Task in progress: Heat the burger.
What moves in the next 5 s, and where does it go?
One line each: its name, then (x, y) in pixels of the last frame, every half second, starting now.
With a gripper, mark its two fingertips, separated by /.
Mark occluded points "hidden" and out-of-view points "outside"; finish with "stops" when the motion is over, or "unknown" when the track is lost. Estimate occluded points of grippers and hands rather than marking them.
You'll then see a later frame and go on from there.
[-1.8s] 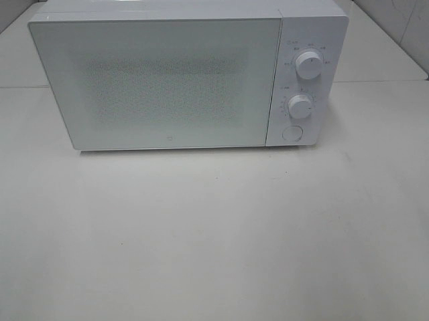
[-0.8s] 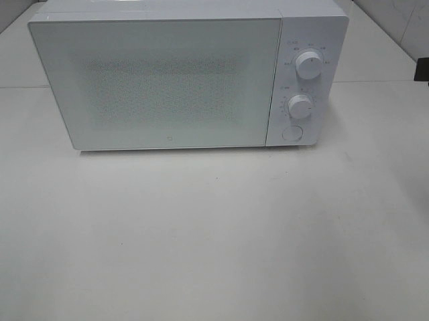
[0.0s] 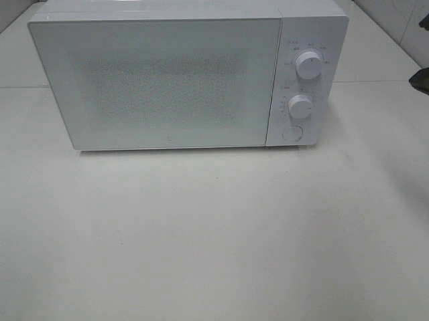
black robot gripper: (410, 80)/(410, 82) (407, 98)/(407, 103) (397, 117)/(398, 124) (359, 138)/(360, 144) (316, 159)/(317, 165) (299, 149)/(300, 155) (290, 142)/(291, 148) (294, 134)/(295, 140) (292, 130)/(293, 136) stops

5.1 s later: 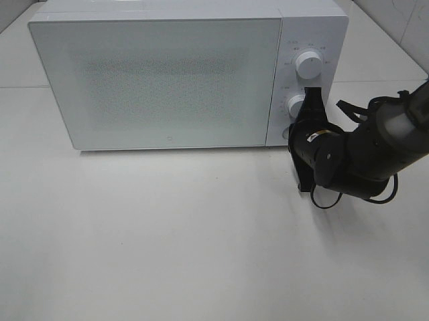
white microwave door: (163, 86) (163, 86) (145, 107) (127, 128) (109, 148) stops
black robot gripper: (291, 130)/(292, 136) (290, 130)/(291, 135) (287, 128)/(288, 134) (283, 126)/(284, 132) (280, 124)/(281, 130) (271, 133)/(272, 138) (282, 145)/(283, 149) (300, 159)/(297, 161) (316, 147)/(316, 175) (313, 133)/(333, 185) (301, 123)/(327, 199)

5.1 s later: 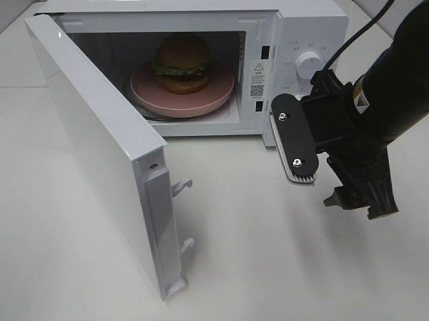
black robot gripper: (299, 121)/(324, 202) (285, 108)/(308, 188) (251, 92)/(269, 165) (216, 76)/(229, 143) (206, 76)/(216, 138) (199, 77)/(206, 135) (192, 78)/(196, 132) (193, 81)/(196, 134) (194, 82)/(197, 134) (197, 90)/(200, 126) (200, 102)/(202, 119)

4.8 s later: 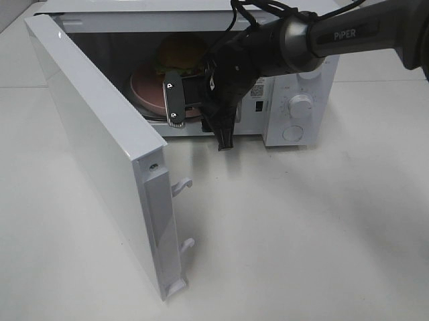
pink plate: (182, 88) (185, 92) (184, 98) (182, 101) (182, 104) (193, 117) (214, 121) (235, 114) (271, 127) (326, 146) (396, 155)
burger with lettuce: (182, 64) (188, 68) (187, 76) (185, 78) (184, 77) (195, 88) (218, 91) (241, 81) (274, 90) (329, 106) (399, 118)
black robot gripper: (200, 98)/(203, 120) (199, 110)/(200, 117) (198, 117)/(199, 124) (200, 121)/(202, 128) (208, 125)/(211, 131) (230, 136)/(233, 142) (261, 138)/(263, 145) (291, 132)/(294, 140) (337, 145)/(341, 154) (401, 162)/(403, 171) outside

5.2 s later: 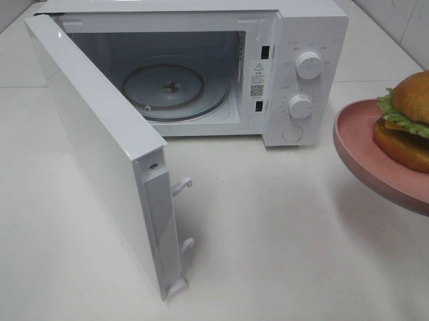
black robot gripper: outside outside outside outside outside outside outside (428, 227)/(422, 233) (428, 223)/(421, 239) (428, 221)/(422, 246) outside

